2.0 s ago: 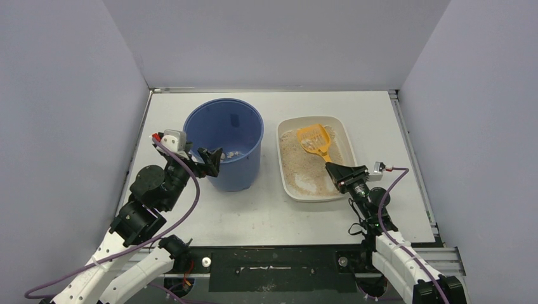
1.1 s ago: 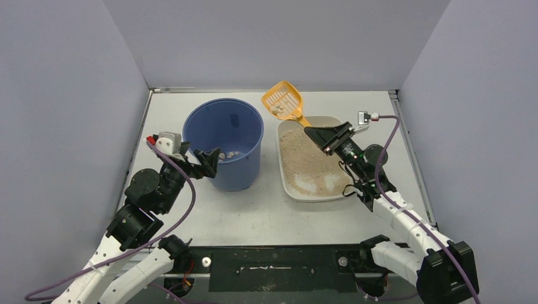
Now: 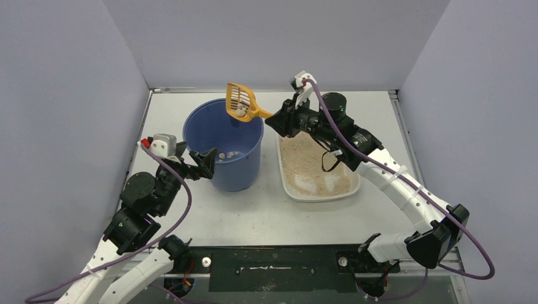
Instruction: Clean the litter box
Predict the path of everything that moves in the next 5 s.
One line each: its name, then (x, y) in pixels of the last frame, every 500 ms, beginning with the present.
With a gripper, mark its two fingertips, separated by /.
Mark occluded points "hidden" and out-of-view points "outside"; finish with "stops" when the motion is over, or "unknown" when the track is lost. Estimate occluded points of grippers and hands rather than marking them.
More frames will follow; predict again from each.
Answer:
orange slotted litter scoop: (245, 104) (240, 112) (239, 115) (264, 113) (285, 123) (288, 151) (275, 187) (265, 207) (259, 207) stops
robot's left gripper: (187, 142)/(216, 147) (187, 142)/(216, 147) (187, 142)/(216, 147) (189, 141)/(217, 147) (203, 135)/(230, 143) (232, 138)/(254, 150) (246, 170)/(258, 187) (251, 188)/(255, 204) (254, 200)/(254, 201) stops
robot's right gripper: (266, 120)/(270, 118) (264, 128)/(266, 123) (261, 134)/(263, 128) (274, 129)/(278, 124) (301, 144)/(306, 140) (312, 172)/(317, 168) (310, 205)/(312, 200) (300, 218)/(300, 213) (293, 217)/(294, 212) (292, 217)/(296, 201) (287, 212)/(290, 197)

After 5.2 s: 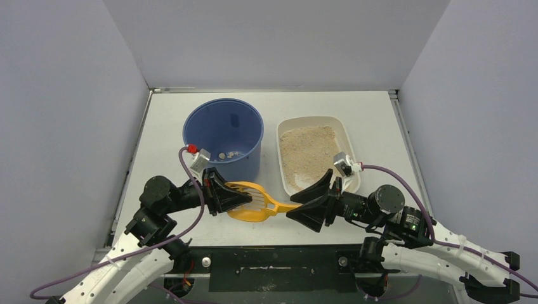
orange slotted litter scoop: (258, 203) (259, 201) (259, 201) (258, 200) (262, 195) (283, 167) (300, 145) (311, 135) (321, 129) (334, 134) (341, 140)
robot's left gripper: (252, 196)/(252, 196) (251, 194)/(251, 195) (251, 194)/(251, 194) (252, 194)/(252, 194) (250, 186)/(254, 196) (241, 166)/(252, 177) (242, 156)/(257, 165) (257, 143)/(270, 152) (282, 115)/(296, 122) (298, 123)/(315, 125) (297, 131)/(313, 132)
robot's right gripper: (285, 211)/(289, 197) (293, 207)/(295, 199) (292, 207)/(294, 199) (292, 205)/(293, 201) (294, 201)/(296, 198) (315, 180)/(318, 177) (324, 161)/(329, 159) (327, 155)/(332, 153) (328, 142)/(333, 142) (347, 148)/(352, 149) (357, 157)/(361, 158)

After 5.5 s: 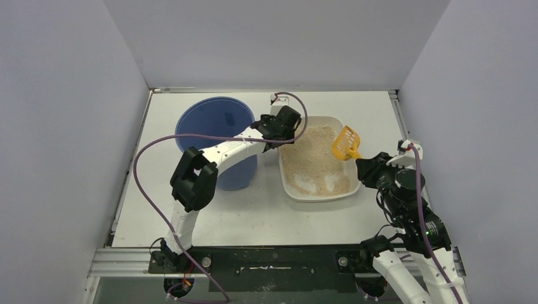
orange slotted litter scoop: (347, 146) (346, 147) (346, 147) (346, 147) (347, 147) (347, 146) (347, 146) (347, 147) (347, 147) (346, 149) (339, 160)
white litter tray with sand: (317, 159) (317, 159) (317, 159) (317, 159) (317, 159) (317, 159) (317, 159) (317, 159) (317, 159) (317, 160) (319, 172)
robot's left gripper: (270, 136)/(285, 137) (256, 133)/(272, 132) (272, 134)/(287, 135) (274, 137)/(285, 137) (275, 139)/(284, 139) (266, 141)/(277, 141) (275, 131)/(289, 132) (279, 140)/(293, 141) (270, 144)/(283, 145) (277, 146)/(278, 146) (279, 158)/(280, 158)
robot's right gripper: (359, 160)/(363, 161) (356, 161)/(361, 161) (356, 161)/(361, 161) (357, 161)/(361, 162) (358, 161)/(362, 162) (358, 161)/(363, 162) (358, 161)/(363, 162) (359, 162)/(364, 163) (358, 162)/(363, 163) (358, 164)/(363, 165) (351, 172)/(356, 173)

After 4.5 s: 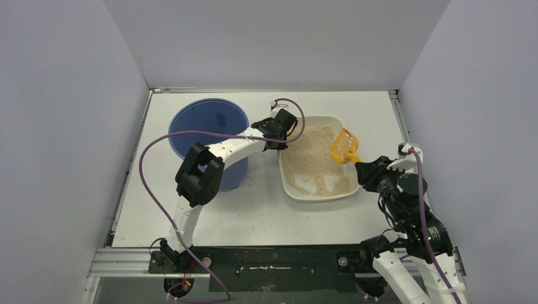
orange slotted litter scoop: (346, 149) (339, 160) (340, 167) (343, 169) (343, 175) (343, 176) (345, 175) (343, 173) (341, 174) (343, 172) (348, 166)
blue plastic bucket: (210, 143) (209, 143) (208, 143) (208, 143) (208, 143) (208, 143) (203, 143) (204, 143) (204, 143) (202, 142) (196, 141)
white litter tray with sand: (317, 159) (319, 171) (330, 185) (330, 186) (330, 185) (334, 183) (323, 186) (328, 185) (328, 185) (328, 177) (330, 159)
robot's left gripper: (276, 146)/(279, 146) (278, 155)/(279, 155) (286, 172)/(297, 171) (282, 149)/(295, 151) (288, 147)/(295, 150) (290, 149)/(291, 150) (270, 166)/(272, 166) (277, 159)/(287, 161) (288, 144)/(297, 148) (294, 156)/(295, 156) (285, 154)/(286, 154)
robot's right gripper: (358, 163)/(363, 164) (352, 171)/(356, 172) (352, 178)/(356, 179) (358, 183)/(362, 183) (359, 188)/(364, 188) (359, 189)/(364, 190) (360, 185)/(365, 186) (356, 181)/(360, 182) (353, 181)/(358, 182) (353, 182)/(357, 182) (362, 172)/(367, 173)

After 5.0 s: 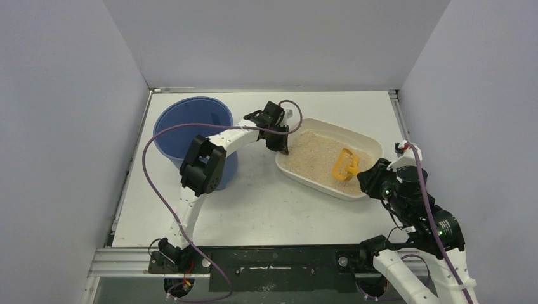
orange slotted litter scoop: (348, 166) (357, 139) (356, 127) (355, 126) (355, 125) (353, 128) (341, 152) (332, 175) (322, 206) (314, 211) (296, 204)
white litter tray with sand: (330, 159) (331, 145) (347, 145) (345, 135) (342, 132) (337, 142) (321, 165) (310, 181) (305, 190) stops
robot's left gripper: (285, 154)/(287, 154) (289, 157)/(290, 156) (304, 161)/(305, 160) (305, 160)/(307, 159) (305, 158)/(306, 157) (297, 162)/(299, 161) (275, 168)/(277, 168) (261, 175)/(263, 175) stops
robot's right gripper: (360, 175)/(364, 176) (368, 154)/(374, 156) (369, 142)/(374, 143) (369, 141)/(374, 142) (369, 140)/(374, 142) (368, 141)/(373, 142) (356, 152)/(361, 153) (342, 177)/(347, 177) (336, 200)/(340, 200) (333, 211)/(338, 212) (317, 211)/(320, 212)

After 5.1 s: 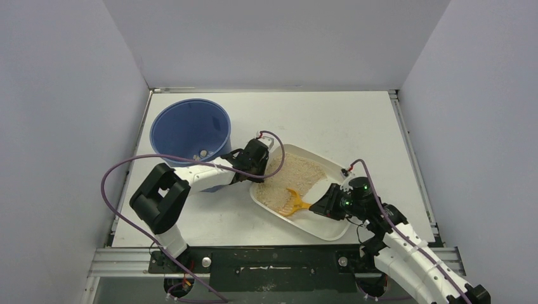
orange slotted litter scoop: (293, 202) (285, 197) (289, 194) (291, 190) (295, 179) (298, 166) (300, 162) (299, 163) (301, 158) (305, 152) (308, 149)
robot's left gripper: (261, 177)/(263, 178) (260, 176)/(262, 177) (263, 177)/(265, 177) (260, 178)/(262, 178) (253, 176)/(255, 176) (253, 177)/(255, 177) (253, 177)/(255, 178) (251, 173)/(261, 174) (251, 171)/(266, 172) (254, 161)/(276, 163) (261, 151)/(284, 152)
robot's right gripper: (311, 210)/(314, 212) (296, 212)/(299, 213) (303, 206)/(305, 208) (310, 201)/(311, 203) (313, 197)/(313, 198) (316, 185)/(316, 185) (318, 184)/(318, 184) (317, 184)/(318, 185) (320, 181)/(320, 182) (325, 174)/(325, 175) (330, 173)/(328, 174)

